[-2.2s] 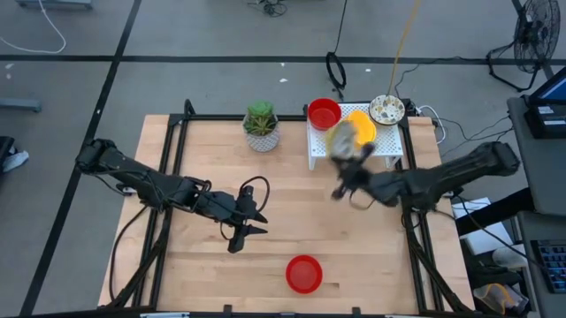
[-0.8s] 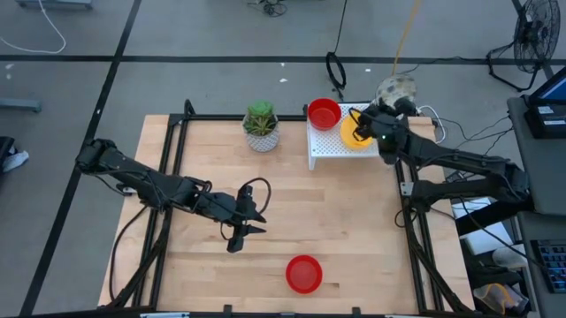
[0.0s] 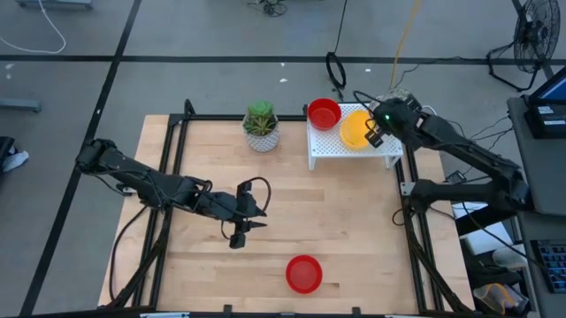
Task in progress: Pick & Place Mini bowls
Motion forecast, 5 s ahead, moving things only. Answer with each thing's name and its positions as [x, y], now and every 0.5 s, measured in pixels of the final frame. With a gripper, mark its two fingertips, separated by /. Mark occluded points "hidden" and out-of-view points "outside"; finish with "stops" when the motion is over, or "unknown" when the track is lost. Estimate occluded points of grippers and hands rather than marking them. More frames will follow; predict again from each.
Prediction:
red mini bowl: [303, 274] [303, 274] [303, 274] [303, 274] [303, 274] [303, 274] [303, 274] [303, 274] [303, 274] [300, 268] [294, 249]
robot's left gripper: [268, 217]/[267, 225] [268, 217]/[267, 225] [268, 217]/[267, 225] [268, 217]/[267, 225] [268, 217]/[267, 225] [266, 220]/[265, 228] [270, 229]/[269, 237] [283, 263]/[277, 272] [294, 275]/[286, 286] [293, 275]/[288, 282] [286, 270]/[286, 270]
robot's right gripper: [382, 116]/[383, 115] [379, 112]/[380, 111] [376, 111]/[379, 109] [375, 111]/[381, 105] [350, 144]/[354, 139] [328, 215]/[326, 209] [324, 242]/[321, 234] stops

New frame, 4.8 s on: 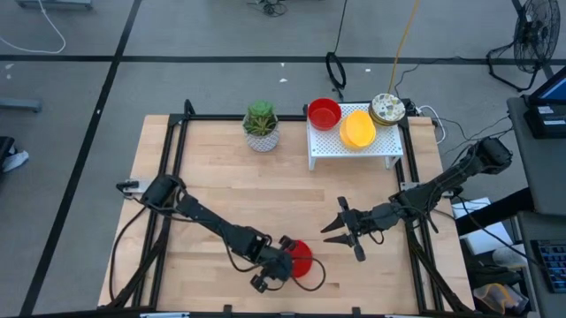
red mini bowl: [295, 259] [293, 233] [291, 213] [290, 193] [288, 176] [288, 176] [288, 176] [288, 175] [287, 174] [289, 176] [289, 180]
robot's left gripper: [286, 271]/[284, 274] [283, 249]/[282, 249] [284, 208]/[284, 209] [286, 195]/[286, 195] [286, 180]/[284, 190] [275, 184]/[274, 197] [257, 184]/[259, 196] [254, 190]/[254, 202] [253, 191]/[254, 203] stops
robot's right gripper: [323, 240]/[321, 233] [322, 238]/[320, 230] [316, 211]/[316, 204] [316, 204]/[316, 197] [317, 204]/[317, 197] [309, 197]/[309, 190] [291, 196]/[292, 190] [288, 192]/[289, 187] [289, 189]/[290, 184] [289, 193]/[290, 187] [288, 194]/[289, 194]

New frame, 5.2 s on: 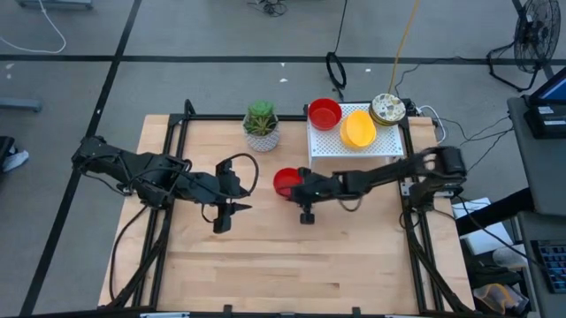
red mini bowl: [288, 183] [316, 131] [325, 103] [326, 101] [325, 104] [324, 108] stops
robot's right gripper: [286, 199]/[286, 199] [307, 149]/[307, 149] [312, 118]/[312, 118] [314, 112]/[314, 112] [315, 114]/[315, 114] [313, 117]/[313, 117] [314, 114]/[319, 109] [329, 118]/[333, 112] [333, 123]/[337, 118] [348, 108]/[354, 104] [350, 108]/[356, 105]

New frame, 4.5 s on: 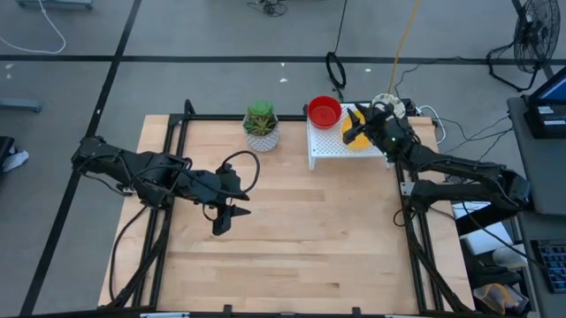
robot's left gripper: [251, 199]/[251, 212] [251, 201]/[251, 213] [246, 195]/[246, 208] [221, 180]/[222, 193] [211, 178]/[212, 189] [218, 187]/[218, 197] [229, 208]/[225, 219] [231, 205]/[226, 215] [235, 182]/[233, 191] [229, 173]/[226, 181] [223, 170]/[219, 179]
robot's right gripper: [348, 108]/[354, 104] [350, 108]/[356, 105] [350, 111]/[356, 107] [352, 135]/[356, 129] [345, 155]/[348, 149] [348, 163]/[350, 156] [348, 163]/[350, 157] [350, 156]/[353, 151] stops

